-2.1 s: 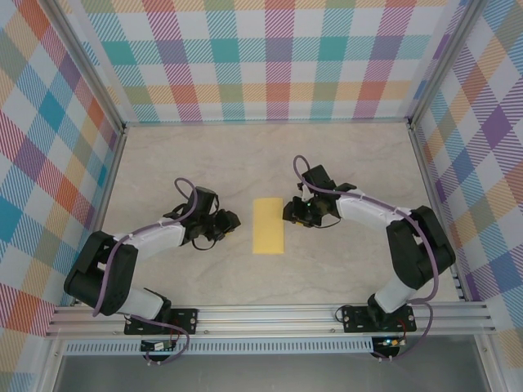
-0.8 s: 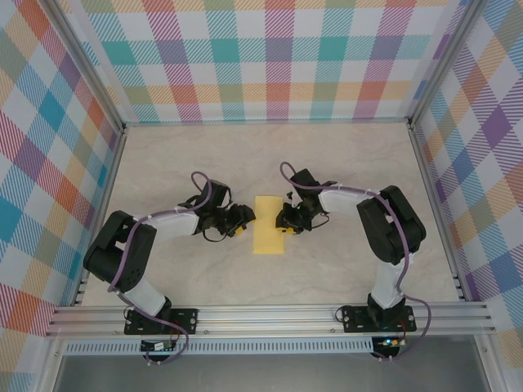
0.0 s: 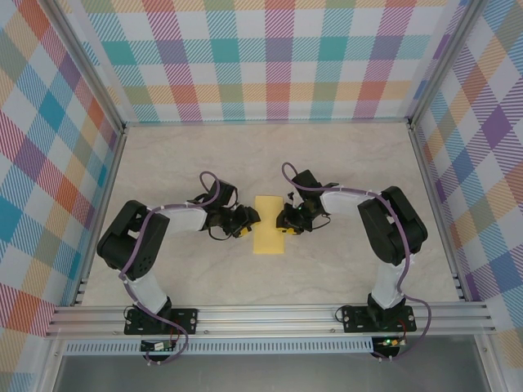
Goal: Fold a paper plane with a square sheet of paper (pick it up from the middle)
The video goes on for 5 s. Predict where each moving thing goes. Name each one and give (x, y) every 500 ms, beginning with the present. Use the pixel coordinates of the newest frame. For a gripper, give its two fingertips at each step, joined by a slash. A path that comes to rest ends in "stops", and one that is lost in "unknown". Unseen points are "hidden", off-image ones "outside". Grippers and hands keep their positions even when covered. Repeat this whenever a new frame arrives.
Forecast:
robot's left gripper: (252, 229)/(260, 223) (248, 234)/(256, 228) (251, 240)/(260, 233) (252, 243)/(261, 235) (254, 243)/(263, 236) (258, 238)/(266, 231) (261, 235)/(268, 230) (261, 231)/(261, 231) (264, 227)/(269, 225) stops
robot's right gripper: (278, 229)/(283, 231) (278, 229)/(283, 231) (278, 229)/(283, 231) (278, 229)/(283, 231) (278, 229)/(283, 231) (277, 228)/(283, 231) (277, 228)/(283, 231) (284, 217)/(294, 221) (279, 234)/(292, 234) (260, 254)/(274, 245) (266, 247)/(272, 243)

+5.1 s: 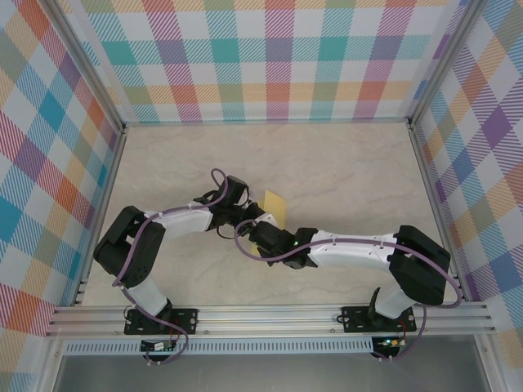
robot's left gripper: (267, 225)/(269, 224) (251, 229)/(263, 221) (245, 235)/(253, 230) (255, 245)/(258, 243) (253, 245)/(254, 245) (248, 245)/(250, 244) stops
robot's right gripper: (268, 246)/(271, 244) (273, 239)/(273, 239) (271, 240)/(271, 240) (274, 241)/(274, 241) stops

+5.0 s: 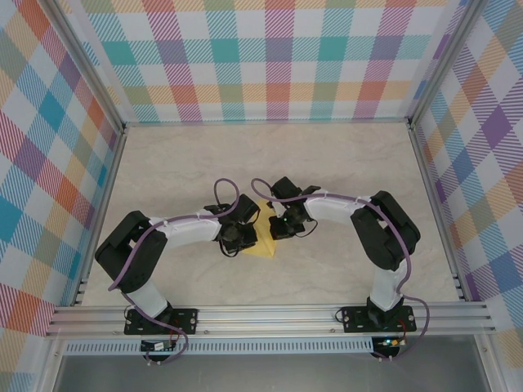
robot's left gripper: (248, 245)/(249, 244) (248, 245)/(250, 244) (248, 245)/(250, 244) (248, 245)/(250, 244) (253, 223)/(253, 223) (262, 223)/(262, 223) (260, 232)/(260, 232) stops
robot's right gripper: (275, 237)/(275, 237) (276, 237)/(276, 237) (276, 236)/(276, 236) (276, 238)/(276, 238) (276, 237)/(276, 237) (276, 238)/(276, 238) (276, 238)/(276, 238) (274, 229)/(284, 229) (262, 242)/(262, 242) (264, 248)/(264, 248) (264, 249)/(265, 249)

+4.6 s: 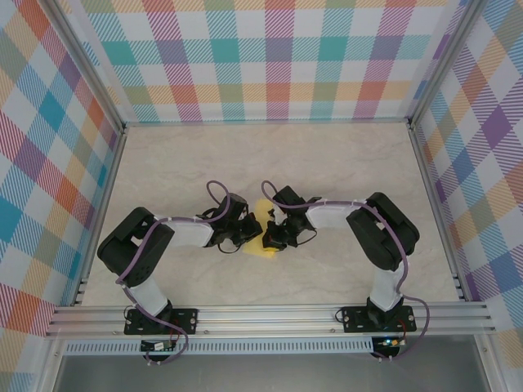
robot's left gripper: (260, 232)/(260, 232) (260, 232)/(260, 232) (260, 232)/(260, 232) (260, 232)/(260, 232) (260, 232)/(260, 232) (261, 232)/(261, 232) (261, 232)/(261, 232) (261, 230)/(261, 230) (249, 219)/(249, 219) (255, 210)/(255, 210) (261, 227)/(261, 227)
robot's right gripper: (264, 249)/(264, 249) (265, 250)/(265, 250) (270, 255)/(270, 255) (267, 253)/(267, 253) (270, 258)/(271, 258) (271, 255)/(271, 255) stops

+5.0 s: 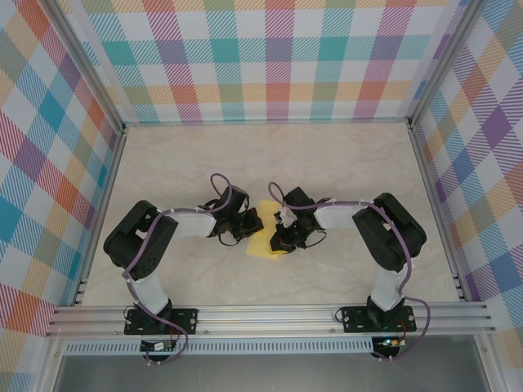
robot's left gripper: (261, 227)/(261, 227) (261, 227)/(261, 227) (261, 227)/(261, 227) (261, 227)/(261, 227) (261, 227)/(261, 227) (258, 227)/(259, 226) (264, 230)/(265, 229) (260, 229)/(261, 229) (244, 217)/(245, 216) (255, 226)/(257, 225) (257, 228)/(258, 227)
robot's right gripper: (272, 252)/(272, 252) (262, 239)/(263, 240) (268, 250)/(270, 251) (278, 261)/(279, 262) (269, 248)/(269, 248) (271, 251)/(271, 251) (271, 251)/(271, 251) (271, 251)/(271, 251) (270, 250)/(271, 250) (274, 233)/(281, 235) (276, 236)/(283, 240)

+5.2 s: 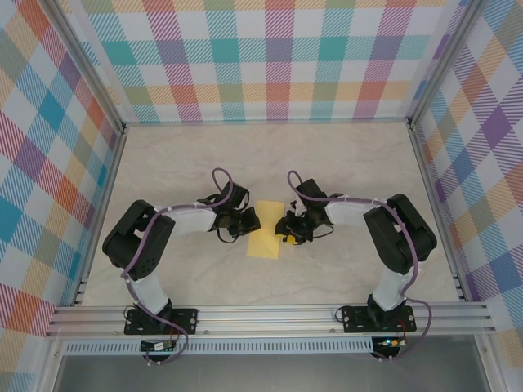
yellow folded paper: (266, 229) (266, 229) (266, 229) (264, 228) (265, 221) (279, 210) (286, 216) (271, 228) (268, 228) stops
robot's left gripper: (257, 228)/(258, 227) (257, 228)/(258, 228) (256, 228)/(257, 227) (255, 227)/(256, 227) (250, 225)/(252, 223) (210, 226)/(220, 219) (182, 241)/(195, 230) (196, 241)/(210, 231) (217, 236)/(229, 226) (239, 224)/(245, 220) (252, 220)/(256, 218)
robot's right gripper: (276, 236)/(283, 240) (273, 235)/(280, 239) (272, 232)/(279, 236) (272, 233)/(277, 236) (271, 231)/(272, 231) (288, 197)/(288, 197) (271, 222)/(275, 220) (265, 224)/(270, 225) (262, 239)/(265, 239) (263, 233)/(268, 235) (278, 229)/(284, 232)

